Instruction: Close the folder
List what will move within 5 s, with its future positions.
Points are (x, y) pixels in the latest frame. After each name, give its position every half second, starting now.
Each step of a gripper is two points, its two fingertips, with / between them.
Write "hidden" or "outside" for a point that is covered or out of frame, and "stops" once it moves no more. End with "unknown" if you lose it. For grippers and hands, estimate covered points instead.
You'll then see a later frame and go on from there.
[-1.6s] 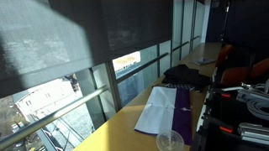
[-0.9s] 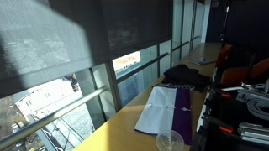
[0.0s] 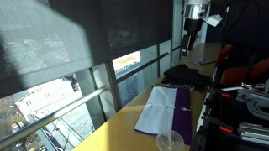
purple folder with white pages: (166, 111) (166, 111) (166, 111) (166, 111) (166, 111) (166, 111) (166, 111) (166, 111) (166, 112) (166, 113) (167, 104)
gripper: (189, 50)/(184, 56) (181, 64)/(179, 70) (170, 69)/(170, 75) (167, 69)/(167, 75) (166, 72)/(167, 77) (165, 77)/(165, 81) (160, 83)/(160, 87) (161, 85)/(160, 87) (162, 87)/(162, 87) (163, 87)/(163, 87) (161, 81)/(161, 81)

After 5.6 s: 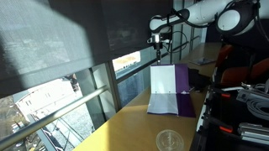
purple folder with white pages: (170, 92) (168, 87) (163, 88) (159, 89) (155, 90) (158, 92) (159, 89) (157, 86) (154, 87) (150, 89) (148, 92)
gripper: (160, 65)/(160, 65) (156, 63)/(156, 63) (150, 66)/(150, 66) (145, 72)/(145, 72) (142, 74)/(142, 74) (141, 66)/(141, 66) (145, 62)/(145, 62) (144, 61)/(144, 61) (141, 65)/(141, 65) (138, 71)/(138, 71) (134, 77)/(134, 77)

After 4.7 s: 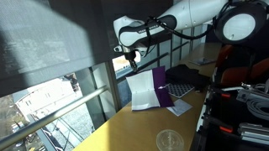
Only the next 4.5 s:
purple folder with white pages: (149, 89) (147, 93) (147, 96) (147, 103) stops
gripper: (136, 73)/(136, 73) (133, 79)/(133, 79) (135, 80)/(135, 80) (134, 79)/(136, 83) (125, 78)/(127, 85) (125, 74)/(124, 81) (127, 71)/(125, 76) (134, 70)/(134, 70) (145, 62)/(145, 58) (147, 57)/(147, 51)

